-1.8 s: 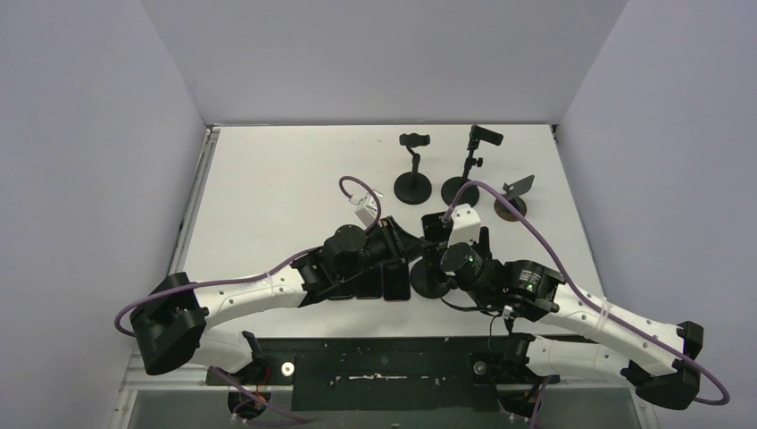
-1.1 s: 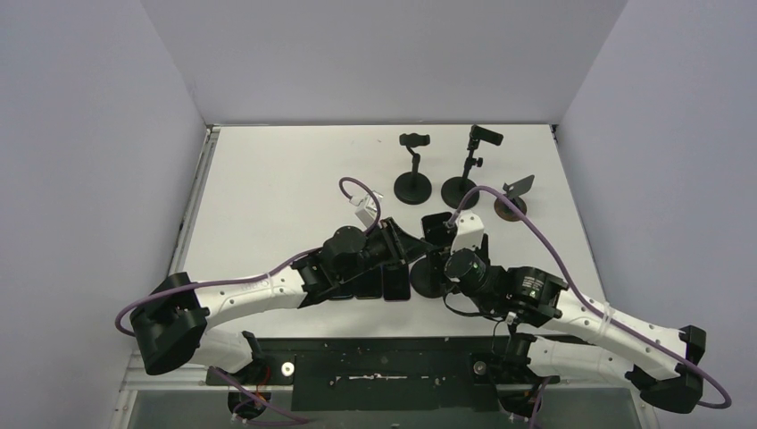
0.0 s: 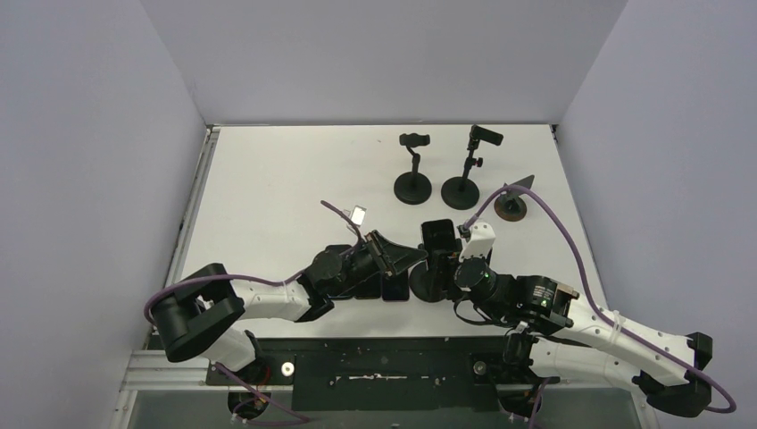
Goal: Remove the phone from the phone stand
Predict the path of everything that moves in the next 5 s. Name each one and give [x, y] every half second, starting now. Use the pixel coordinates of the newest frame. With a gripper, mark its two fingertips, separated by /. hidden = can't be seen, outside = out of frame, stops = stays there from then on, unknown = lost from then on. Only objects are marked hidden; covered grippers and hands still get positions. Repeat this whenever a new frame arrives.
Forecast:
robot's left gripper: [425, 252]/[426, 252] [420, 252]/[421, 252] [417, 249]/[421, 250] [415, 239]/[426, 242] [419, 243]/[424, 244] [420, 243]/[424, 244] [421, 244]/[426, 244] [422, 243]/[427, 244] [424, 245]/[428, 245] [422, 247]/[425, 247] [413, 242]/[420, 243]
robot's right gripper: [427, 276]/[452, 273] [423, 276]/[448, 274] [423, 275]/[449, 271] [424, 274]/[450, 269] [424, 274]/[452, 268] [420, 264]/[456, 256] [423, 261]/[459, 254] [428, 261]/[456, 255] [430, 264]/[457, 260] stops

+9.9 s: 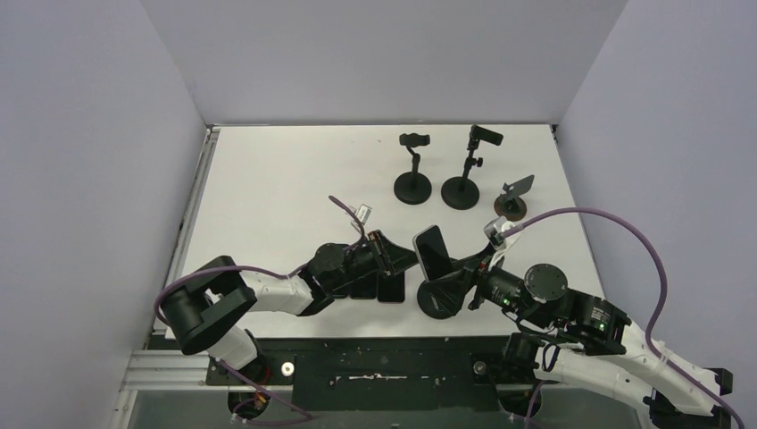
black smartphone: [434, 254] [426, 242] [402, 209] [387, 203] [383, 192] [377, 190] [371, 187] [368, 187] [356, 196] [324, 231] [293, 255]
robot's left gripper: [423, 256]/[424, 256] [405, 241]/[413, 244] [370, 217]/[388, 231] [359, 215]/[382, 229] [356, 230]/[373, 253] [366, 231]/[381, 245] [369, 223]/[378, 229] [370, 217]/[371, 218] [353, 223]/[354, 223] [319, 258]/[319, 258] [296, 270]/[297, 270]
robot's right gripper: [424, 282]/[442, 267] [416, 271]/[434, 255] [389, 233]/[412, 222] [374, 226]/[399, 218] [367, 211]/[393, 206] [359, 210]/[384, 205] [357, 207]/[381, 203] [353, 205]/[377, 202] [349, 211]/[381, 207] [389, 220]/[420, 210] [403, 236]/[434, 223]

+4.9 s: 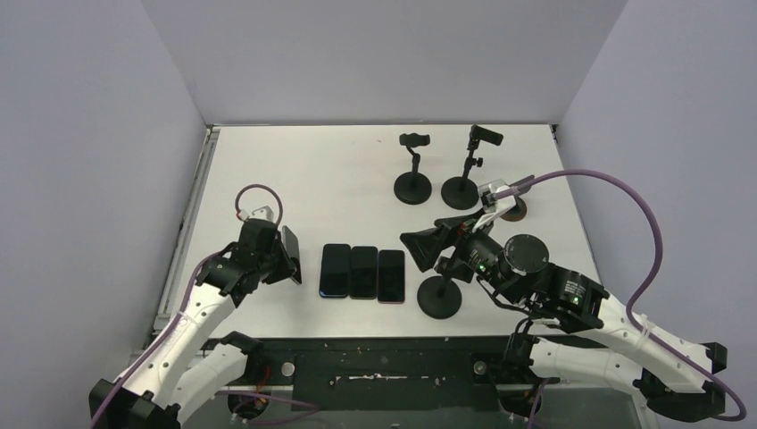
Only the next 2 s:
black smartphone: [291, 255] [304, 255] [306, 258] stops

